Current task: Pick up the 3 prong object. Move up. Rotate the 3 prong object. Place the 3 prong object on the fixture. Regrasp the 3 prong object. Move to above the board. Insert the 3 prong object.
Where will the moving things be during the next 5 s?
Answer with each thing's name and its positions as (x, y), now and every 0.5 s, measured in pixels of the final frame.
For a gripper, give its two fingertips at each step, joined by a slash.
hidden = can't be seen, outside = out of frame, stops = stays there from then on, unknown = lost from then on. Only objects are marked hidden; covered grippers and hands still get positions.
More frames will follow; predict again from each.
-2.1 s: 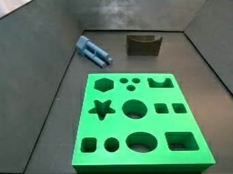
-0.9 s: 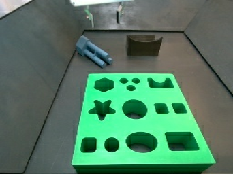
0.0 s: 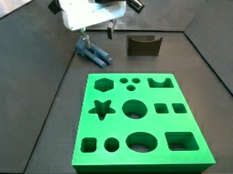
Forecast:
blue three-prong object: (93, 52) (93, 52) (92, 52) (90, 54) (90, 50) (90, 46) (90, 42) (95, 28) (100, 19) (101, 16) (103, 15)
gripper: (110, 40)/(91, 47) (106, 50)/(88, 57) (102, 57)/(85, 65) (98, 59)/(91, 62) (98, 57)/(91, 61) (98, 57)/(91, 60) (98, 48)/(90, 51) (104, 33)/(96, 36) (108, 22)/(101, 25) stops

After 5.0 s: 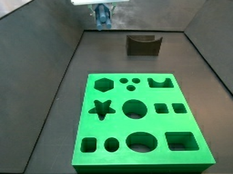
blue three-prong object: (103, 15) (103, 15) (105, 16) (107, 16) (107, 15) (107, 15) (108, 16) (108, 17) (107, 18) (105, 19) (102, 21)
gripper: (109, 22)/(99, 23) (109, 23)/(100, 23) (108, 23)/(100, 22) (107, 24)/(101, 22) (106, 24)/(103, 21) (104, 25)/(104, 21) (102, 24)/(106, 21) (101, 24)/(107, 21) (100, 24)/(108, 22) stops

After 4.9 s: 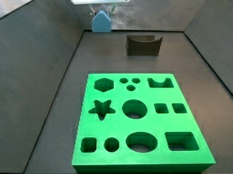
blue three-prong object: (102, 19) (102, 27) (102, 39) (102, 44) stops
gripper: (99, 23)/(109, 22) (99, 29)/(108, 29) (100, 42)/(109, 41) (95, 42)/(115, 41) (94, 30)/(115, 28) (93, 21)/(114, 18) (94, 24)/(113, 19) (96, 25)/(111, 18) (99, 26)/(108, 18) (103, 26)/(104, 18) (107, 25)/(101, 18)

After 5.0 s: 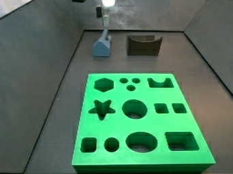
blue three-prong object: (102, 44) (102, 44) (102, 44) (102, 44) (102, 44) (102, 44) (102, 44) (102, 44) (102, 34) (101, 23) (100, 9)
gripper: (107, 25)/(101, 18) (110, 24)/(97, 19) (113, 23)/(95, 20) (114, 22)/(93, 21) (114, 23)/(93, 24) (113, 34)/(93, 35) (113, 44)/(94, 45) (108, 46)/(100, 46) (108, 36)/(100, 36) (109, 26)/(99, 27) (108, 12)/(98, 13)

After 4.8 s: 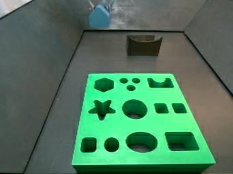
blue three-prong object: (100, 15) (99, 1) (103, 1) (115, 1) (128, 1) (139, 0) (147, 0) (150, 4) (149, 16) (148, 31) (148, 34)
gripper: (108, 18)/(99, 19) (108, 2)/(97, 2) (110, 5)/(100, 5) (121, 9)/(111, 9) (129, 11)/(119, 11) (143, 5)/(132, 6) (154, 5)/(142, 6) (154, 8)/(142, 9) (151, 28)/(141, 28) (150, 43)/(141, 42) (159, 35)/(137, 34)

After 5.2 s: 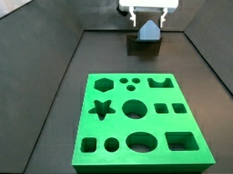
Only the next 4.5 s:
gripper: (160, 28)/(137, 28) (164, 13)/(140, 12) outside outside outside outside outside outside outside (163, 10)/(138, 10)

